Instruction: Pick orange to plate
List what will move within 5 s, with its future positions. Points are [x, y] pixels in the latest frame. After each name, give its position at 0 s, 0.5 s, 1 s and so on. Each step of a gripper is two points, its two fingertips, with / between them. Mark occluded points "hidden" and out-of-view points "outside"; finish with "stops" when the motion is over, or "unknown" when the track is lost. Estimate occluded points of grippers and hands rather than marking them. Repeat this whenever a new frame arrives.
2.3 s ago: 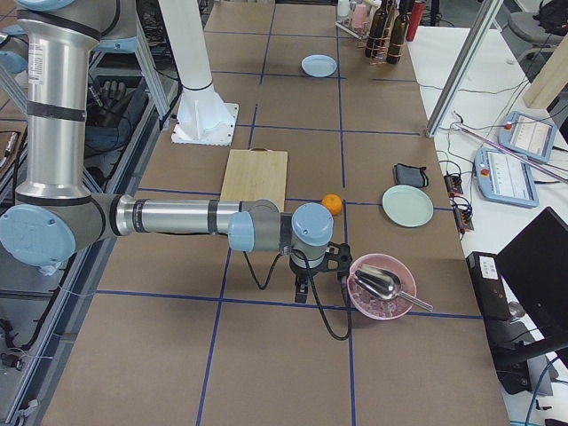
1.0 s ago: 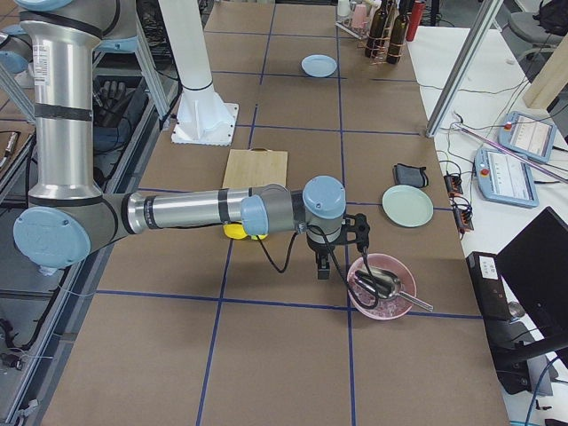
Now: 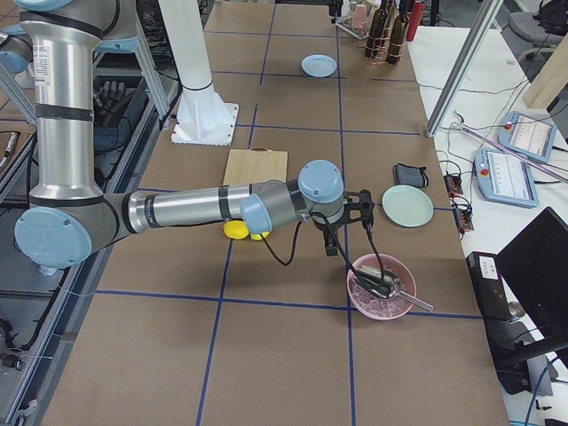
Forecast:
light blue plate: [319, 66] [319, 66] [319, 66] [319, 66] [319, 66] [318, 66] [316, 67] [327, 62] [337, 59] [329, 92] [321, 121]
robot's left gripper: [335, 21]/[330, 28] [323, 38]/[320, 44] [319, 47]/[318, 54] [320, 50]/[319, 57] [319, 53]/[318, 59] [317, 56]/[316, 61] [316, 58]/[316, 59] [319, 44]/[319, 44] [331, 52]/[331, 52] [314, 96]/[314, 96] [314, 110]/[315, 110]
robot's right gripper: [331, 216]/[333, 247] [333, 211]/[335, 242] [333, 210]/[336, 241] [336, 208]/[338, 238] [337, 206]/[339, 237] [336, 206]/[338, 237] [337, 206]/[338, 237] [336, 207]/[337, 238] [332, 211]/[333, 242] [330, 212]/[330, 244] [332, 207]/[331, 238]

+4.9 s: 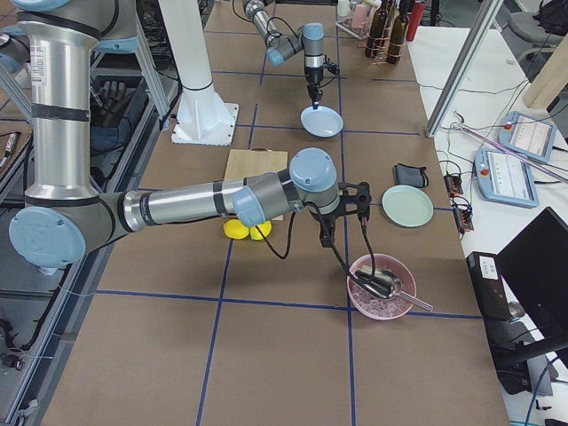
orange: hidden hidden hidden hidden [332, 204] [332, 204] [332, 204] [332, 204] [332, 202] [333, 200] [339, 172]
robot's left gripper: [314, 110]/[314, 110] [316, 109]/[317, 111] [324, 93]/[330, 98] [335, 71]/[338, 77] [338, 63]/[341, 68] [338, 61]/[341, 66] [339, 58]/[342, 63] stops
robot's right gripper: [332, 208]/[331, 239] [334, 204]/[332, 235] [333, 201]/[331, 231] [328, 200]/[328, 225] [337, 187]/[336, 209] [342, 187]/[342, 207] [340, 190]/[341, 209] [336, 194]/[336, 213] [332, 194]/[332, 212] [336, 187]/[334, 202] [345, 147]/[343, 162]

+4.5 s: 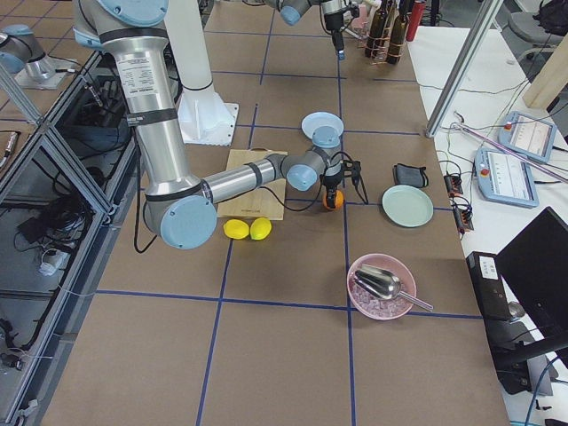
orange: [333, 200] [339, 172] [345, 145] [348, 121] [338, 115] [328, 122] stops
robot's left gripper: [338, 56]/[340, 61] [337, 56]/[340, 60] [340, 50]/[343, 55] [344, 42]/[345, 48] [344, 37]/[345, 43] [345, 35]/[346, 42] [345, 34]/[346, 41] [348, 29]/[350, 36] [351, 24]/[352, 30] [354, 21]/[357, 28] outside/[349, 8]
robot's right gripper: [336, 187]/[334, 202] [345, 146]/[344, 161] [350, 125]/[347, 139] [348, 115]/[345, 127] [339, 110]/[336, 122] [332, 108]/[327, 122] [340, 105]/[335, 120] [358, 114]/[356, 130] [363, 136]/[365, 155] [368, 176]/[374, 196] [356, 211]/[363, 237]

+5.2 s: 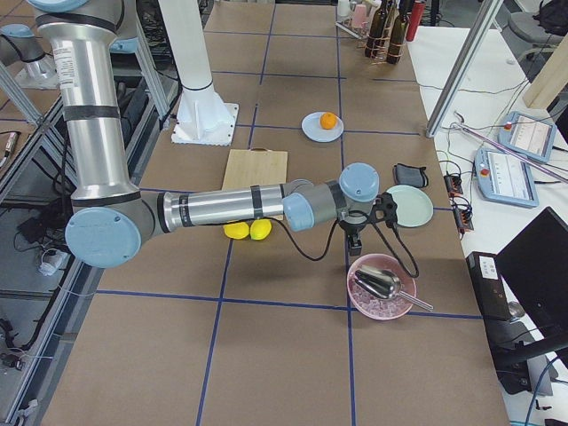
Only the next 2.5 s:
robot's left gripper: outside/[343, 1] outside outside stops
robot's right gripper: [347, 221]/[352, 249] [325, 243]/[329, 273] [316, 254]/[319, 286] [315, 257]/[316, 289] [316, 261]/[315, 293] [317, 265]/[317, 297]

